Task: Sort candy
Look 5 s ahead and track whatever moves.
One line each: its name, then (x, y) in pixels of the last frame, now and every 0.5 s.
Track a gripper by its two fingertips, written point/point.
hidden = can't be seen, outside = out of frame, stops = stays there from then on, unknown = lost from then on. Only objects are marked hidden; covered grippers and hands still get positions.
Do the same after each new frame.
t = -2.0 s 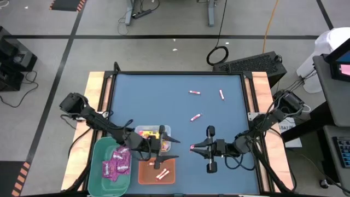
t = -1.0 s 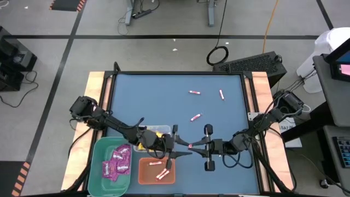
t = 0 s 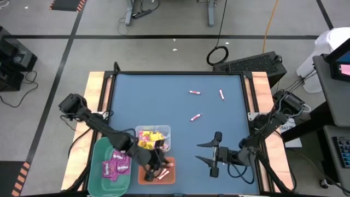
pink and white candy roll: (169, 165) (161, 170) (162, 170) stops
pink and white candy roll: (221, 95) (221, 95) (221, 95) (221, 95) (221, 95) hidden hidden hidden hidden hidden (208, 111)
robot's left gripper: (171, 164)/(170, 167) (160, 170)/(159, 172) (160, 170)/(159, 172) (162, 169)/(160, 176) (168, 167)/(166, 174) (169, 152)/(168, 160) (171, 145)/(171, 152) (172, 147)/(172, 154) (172, 147)/(172, 154) stops
robot's right gripper: (196, 156)/(197, 146) (195, 155)/(197, 145) (195, 155)/(197, 146) (195, 147)/(198, 138) (197, 114)/(203, 108) (215, 99)/(221, 96) (219, 93)/(226, 91) (218, 96)/(224, 94) (220, 96)/(221, 96) (216, 99)/(216, 99) (208, 112)/(208, 112)

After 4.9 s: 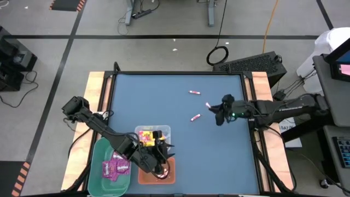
pink and white candy roll: (209, 106) (205, 128) (201, 145) (198, 151) (199, 156) (199, 157) (199, 155) (191, 151) (176, 159) (166, 163) (163, 164)
robot's left gripper: (174, 146)/(174, 153) (175, 146)/(175, 154) (175, 147)/(175, 154) (175, 148)/(175, 155) (175, 148)/(175, 155) (175, 148)/(175, 155) (175, 149)/(175, 156) (169, 158)/(168, 166) (158, 152)/(158, 160) (155, 149)/(156, 156) (155, 147)/(157, 154)
robot's right gripper: (210, 108)/(210, 107) (207, 129)/(207, 128) (202, 147)/(202, 146) (199, 152)/(199, 151) (200, 156)/(200, 154) (200, 156)/(200, 155) (200, 156)/(200, 154) (191, 152)/(191, 151) (172, 160)/(172, 159) (167, 164)/(167, 163) (168, 163)/(168, 159)

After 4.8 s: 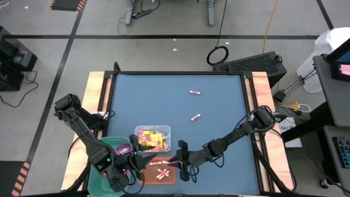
pink and white candy roll: (166, 163) (157, 167) stops
pink and white candy roll: (196, 117) (196, 117) (196, 117) hidden (196, 117) (195, 119) (196, 128) (193, 147) (193, 161) (192, 159) (191, 163)
robot's left gripper: (155, 147)/(157, 154) (155, 147)/(157, 154) (155, 147)/(157, 154) (155, 147)/(157, 154) (155, 147)/(157, 154) (159, 147)/(160, 155) (165, 147)/(165, 155) (168, 155)/(167, 162) (168, 159)/(167, 166) stops
robot's right gripper: (168, 164)/(168, 162) (170, 163)/(170, 156) (190, 126)/(193, 121) (194, 120)/(195, 114) (196, 120)/(196, 114) (198, 120)/(198, 118) (198, 128)/(199, 127) (196, 148)/(196, 146) (195, 161)/(195, 160) stops

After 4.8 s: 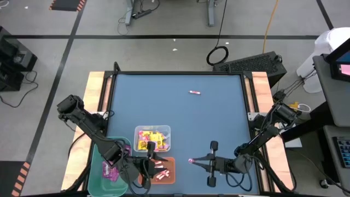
pink and white candy roll: (191, 161) (191, 165) (191, 167) (191, 166) (190, 162) (189, 157) (188, 157) (186, 156) (185, 158) (184, 160) (174, 163)
robot's left gripper: (168, 161)/(167, 169) (168, 161)/(167, 169) (168, 161)/(167, 169) (168, 161)/(167, 169) (170, 158)/(169, 166) (170, 158)/(169, 166) (170, 159)/(169, 167) (177, 158)/(177, 166) (188, 159)/(188, 167) (189, 161)/(189, 163) (181, 163)/(180, 166)
robot's right gripper: (193, 161)/(193, 160) (193, 162)/(193, 160) (193, 163)/(193, 162) (193, 163)/(193, 162) (193, 163)/(193, 161) (191, 161)/(191, 159) (191, 161)/(191, 160) (188, 157)/(188, 156) (187, 160)/(187, 159) (187, 160)/(187, 159) (186, 161)/(187, 153)

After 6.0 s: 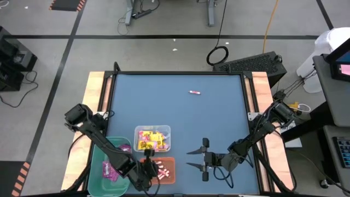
pink and white candy roll: (195, 92) (195, 92) (195, 92) (195, 92) (195, 92) (195, 92) (195, 91) (195, 91) (195, 93) (197, 105) hidden
robot's left gripper: (159, 168)/(158, 171) (160, 169)/(159, 172) (160, 167)/(159, 173) (166, 156)/(165, 164) (167, 137)/(168, 145) (167, 133)/(168, 141) (168, 134)/(170, 142) (168, 135)/(170, 143) (168, 136)/(170, 143) (169, 137)/(170, 144) (170, 138)/(170, 146)
robot's right gripper: (187, 162)/(187, 154) (187, 162)/(187, 154) (187, 160)/(188, 152) (184, 132)/(187, 125) (191, 103)/(194, 97) (194, 94)/(196, 88) (194, 96)/(197, 90) (196, 95)/(198, 92) (197, 98)/(197, 97) (201, 110)/(201, 109) (197, 108)/(200, 102)

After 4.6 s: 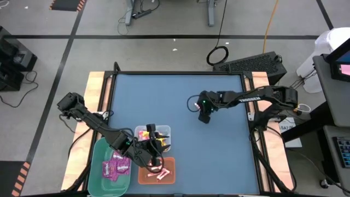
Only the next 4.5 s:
pink and white candy roll: (198, 107) hidden hidden (194, 124) (201, 141) (203, 151) (201, 152) stops
robot's left gripper: (169, 137)/(170, 145) (170, 138)/(170, 146) (170, 139)/(170, 147) (170, 139)/(170, 147) (172, 143)/(173, 151) (173, 144)/(173, 152) (173, 144)/(173, 152) (173, 146)/(173, 155) stops
robot's right gripper: (201, 111)/(202, 109) (196, 108)/(200, 102) (197, 109)/(199, 106) (193, 118)/(194, 116) (202, 143)/(202, 141) (202, 153)/(202, 151) stops

